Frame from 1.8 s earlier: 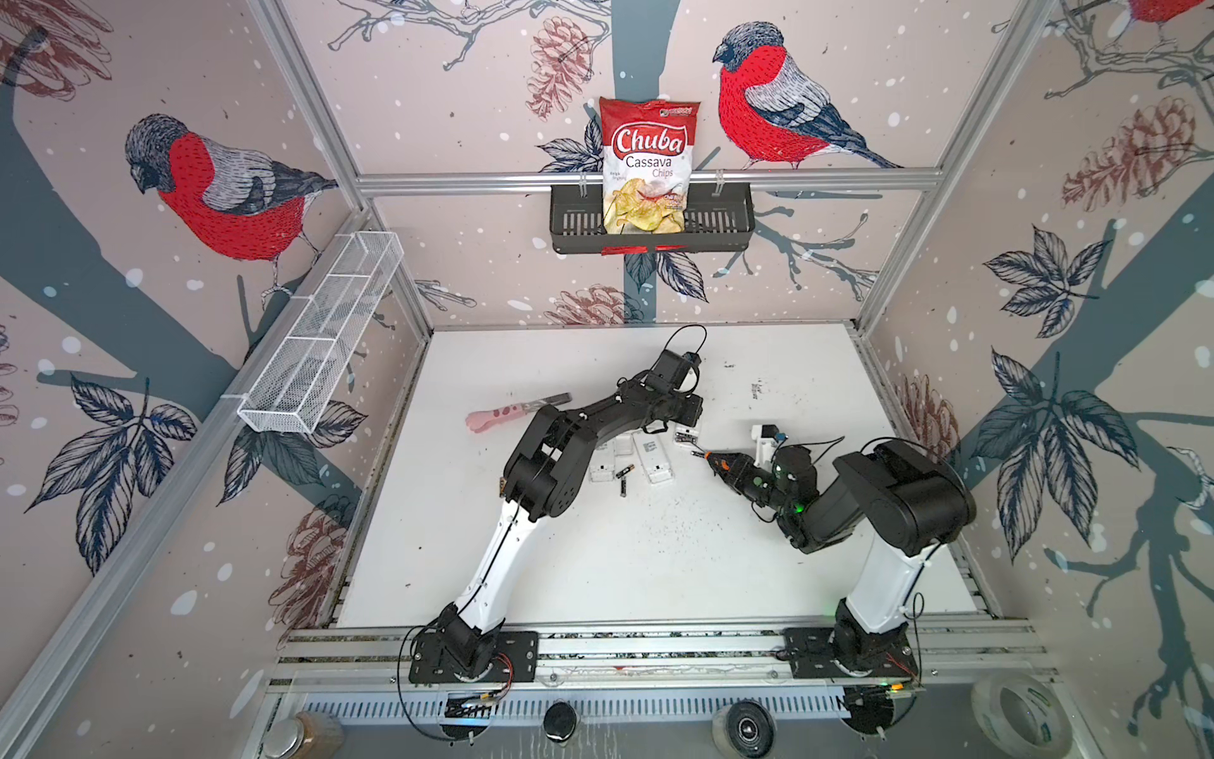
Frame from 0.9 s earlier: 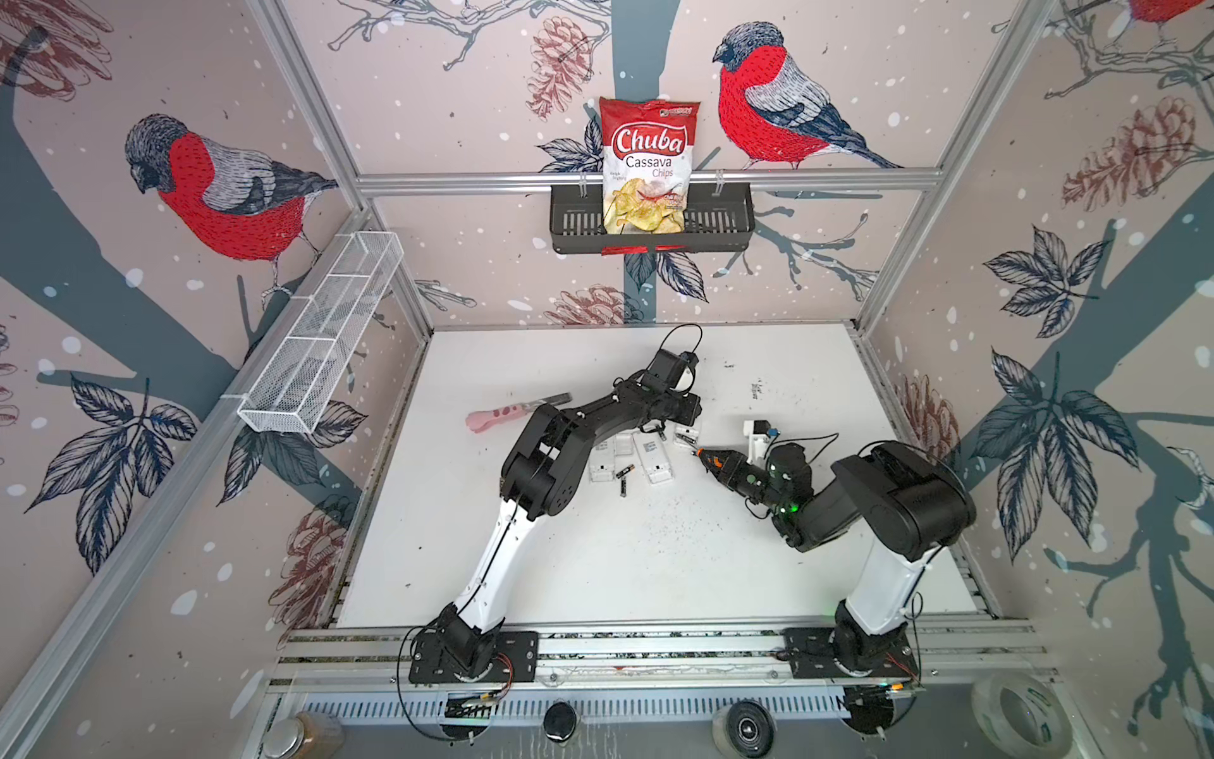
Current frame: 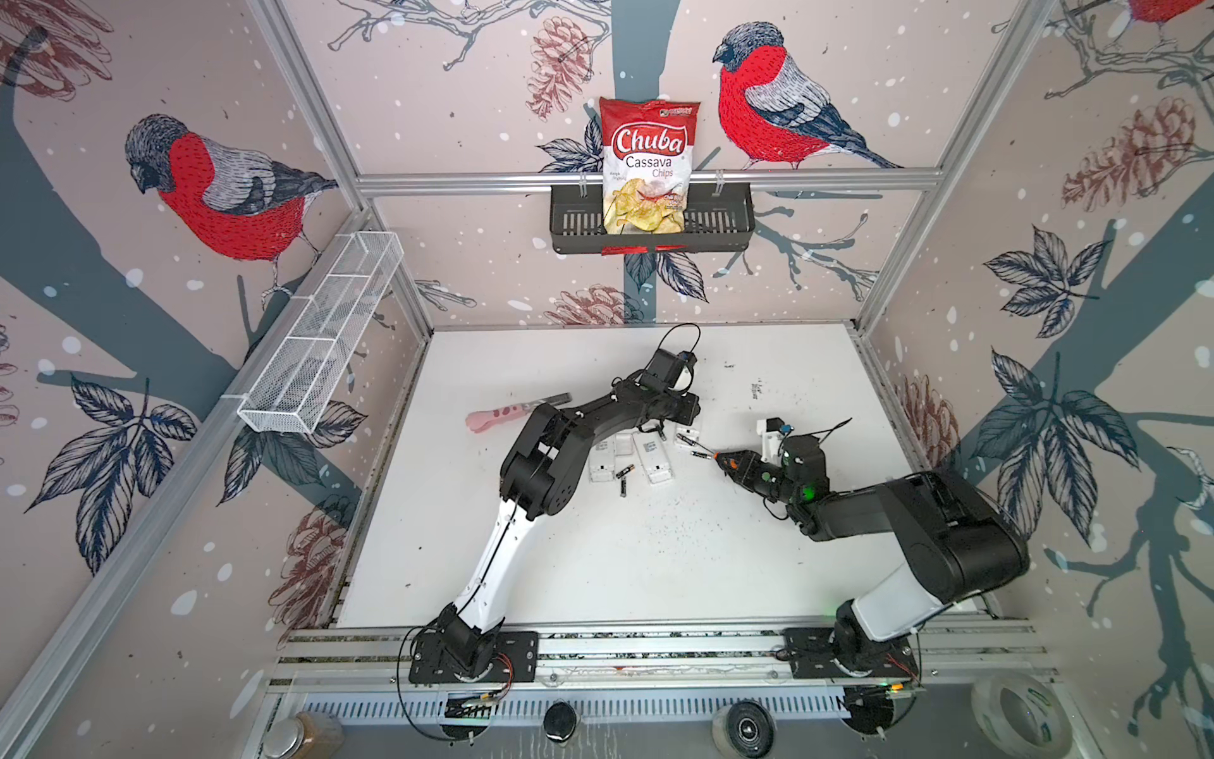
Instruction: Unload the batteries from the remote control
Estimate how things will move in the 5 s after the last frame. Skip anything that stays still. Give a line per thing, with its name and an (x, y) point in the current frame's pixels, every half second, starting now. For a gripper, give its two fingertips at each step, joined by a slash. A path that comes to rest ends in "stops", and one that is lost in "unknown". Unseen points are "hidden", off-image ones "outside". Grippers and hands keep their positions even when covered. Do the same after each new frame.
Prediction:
orange-handled screwdriver: (719, 455) (715, 454) (709, 456) (702, 464) (707, 453) (736, 441) (748, 446) (737, 453) stops
small black battery: (685, 438) (685, 438) (674, 440) (642, 472) (643, 500) stops
robot's left gripper: (690, 409)/(699, 411) (689, 409)/(698, 412) (690, 410)/(699, 412) (690, 410)/(699, 413) (687, 410)/(698, 412) (671, 378)/(704, 386) (646, 386)/(686, 394) (627, 406)/(667, 413) (613, 419)/(654, 424) (582, 406)/(625, 406) (498, 405)/(545, 391)
robot's right gripper: (718, 458)/(723, 461) (714, 454)/(718, 457) (707, 456)/(711, 459) (696, 467)/(701, 468) (699, 455)/(704, 457) (737, 440)/(743, 442) (746, 445)/(753, 448) (726, 448)/(735, 450) (719, 452)/(737, 456) (724, 426)/(749, 432) (777, 399)/(820, 416)

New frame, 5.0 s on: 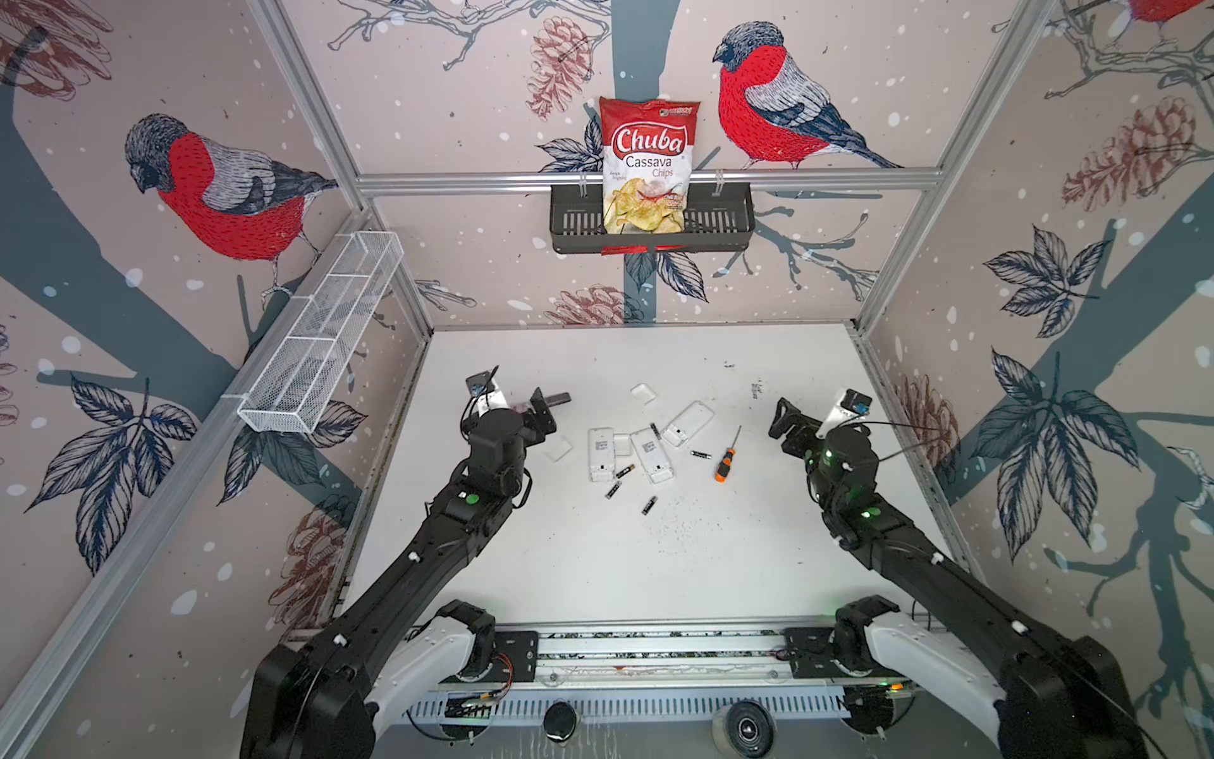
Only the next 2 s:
robot's left gripper: (492, 406)/(539, 392) (440, 451)/(485, 432) (455, 447)/(500, 436) (457, 430)/(503, 421) (460, 427)/(506, 419)
robot's right gripper: (781, 401)/(825, 418) (808, 426)/(859, 442) (818, 439)/(869, 455) (820, 413)/(868, 428) (815, 418)/(863, 432)

